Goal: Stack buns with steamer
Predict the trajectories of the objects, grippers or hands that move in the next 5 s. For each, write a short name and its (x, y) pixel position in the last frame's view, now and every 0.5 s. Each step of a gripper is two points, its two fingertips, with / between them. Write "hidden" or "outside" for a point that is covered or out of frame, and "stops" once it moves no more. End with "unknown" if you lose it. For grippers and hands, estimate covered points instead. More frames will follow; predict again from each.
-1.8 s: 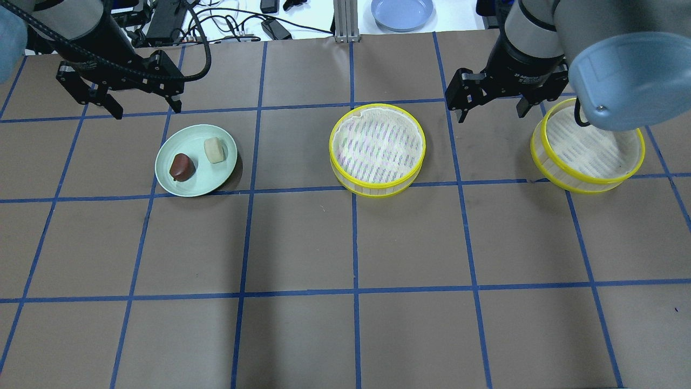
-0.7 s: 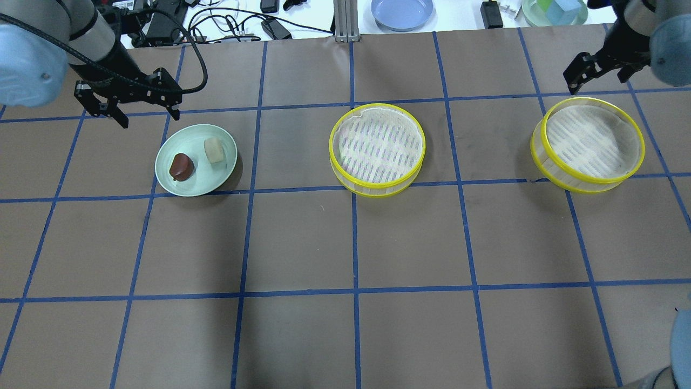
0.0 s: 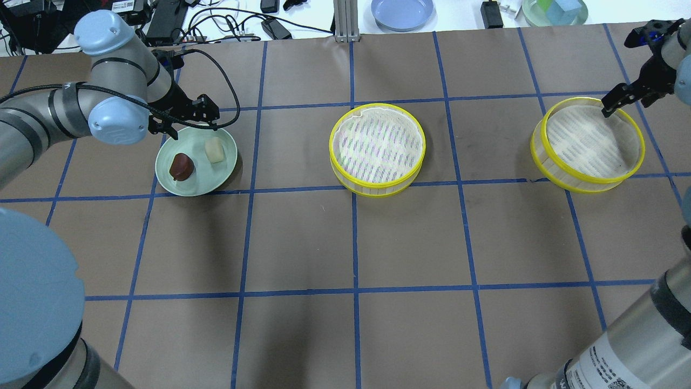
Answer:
white bun: (214, 150) (213, 151) (223, 146) (258, 130) (292, 114) (347, 130) (347, 140) (370, 148) (400, 155) stops
yellow-rimmed steamer basket: (587, 145) (587, 145) (587, 141) (588, 129) (588, 118) (587, 112) (577, 108) (554, 105) (518, 102) (440, 107) (374, 116)
robot's left gripper: (176, 134)/(213, 125) (190, 147)/(223, 139) (202, 147)/(216, 143) (213, 117)/(218, 116) (293, 108)/(296, 106) (348, 130)/(351, 127) (344, 143)/(367, 122) (342, 145)/(371, 118) (287, 123)/(322, 103) (191, 123)/(229, 112) (157, 159)/(196, 153)
robot's right gripper: (606, 112)/(644, 103) (615, 133)/(650, 127) (625, 135)/(632, 134) (633, 121)/(637, 120) (634, 103)/(638, 102) (635, 100)/(638, 100) (625, 95)/(629, 94) (608, 93)/(612, 93) (573, 96)/(577, 96) (488, 103)/(492, 103) (425, 119)/(428, 119)

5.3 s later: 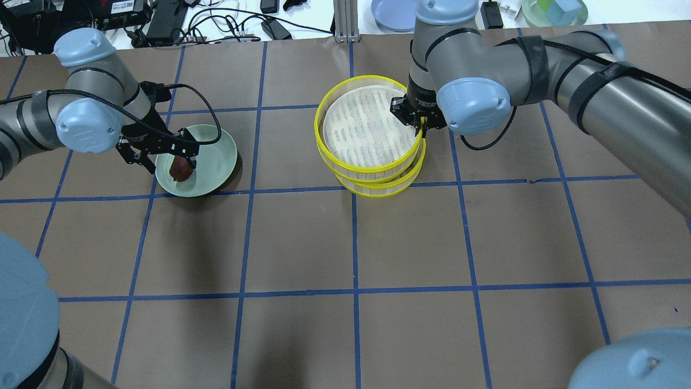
brown bun: (181, 166) (181, 166) (181, 167) (183, 164) (187, 144) (253, 129) (318, 115) (354, 115) (351, 118) (360, 113) (365, 117)
robot's left gripper: (155, 168)/(193, 163) (160, 173)/(197, 168) (165, 174)/(201, 171) (178, 168)/(196, 167) (183, 141)/(191, 139) (240, 105)/(244, 103) (321, 100)/(324, 97) (354, 116)/(360, 110) (346, 124)/(375, 96) (319, 111)/(353, 85) (205, 102)/(247, 89)
robot's right gripper: (419, 132)/(423, 132) (425, 135)/(429, 135) (427, 136)/(431, 136) (427, 137)/(430, 137) (420, 129)/(438, 131) (424, 104)/(469, 105) (449, 105)/(507, 96) (461, 103)/(522, 92) (468, 105)/(530, 93) stops

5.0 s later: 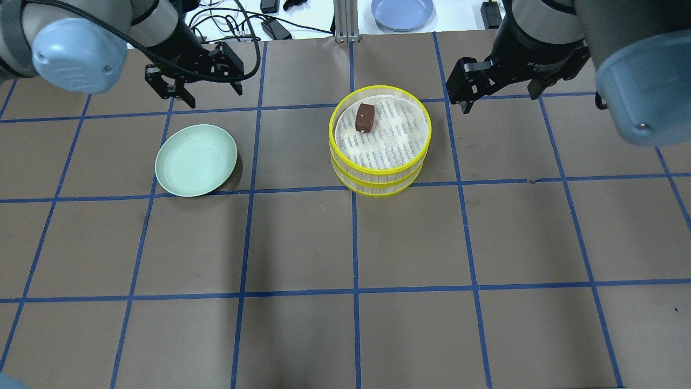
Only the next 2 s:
robot's left gripper: (199, 102)/(242, 90) (139, 106)/(191, 102) (134, 113)/(188, 110) (134, 118)/(188, 115) (132, 120)/(186, 117)
robot's right gripper: (466, 107)/(527, 95) (464, 106)/(525, 94) (463, 105)/(524, 94) (488, 97)/(550, 91) (490, 101)/(551, 96)

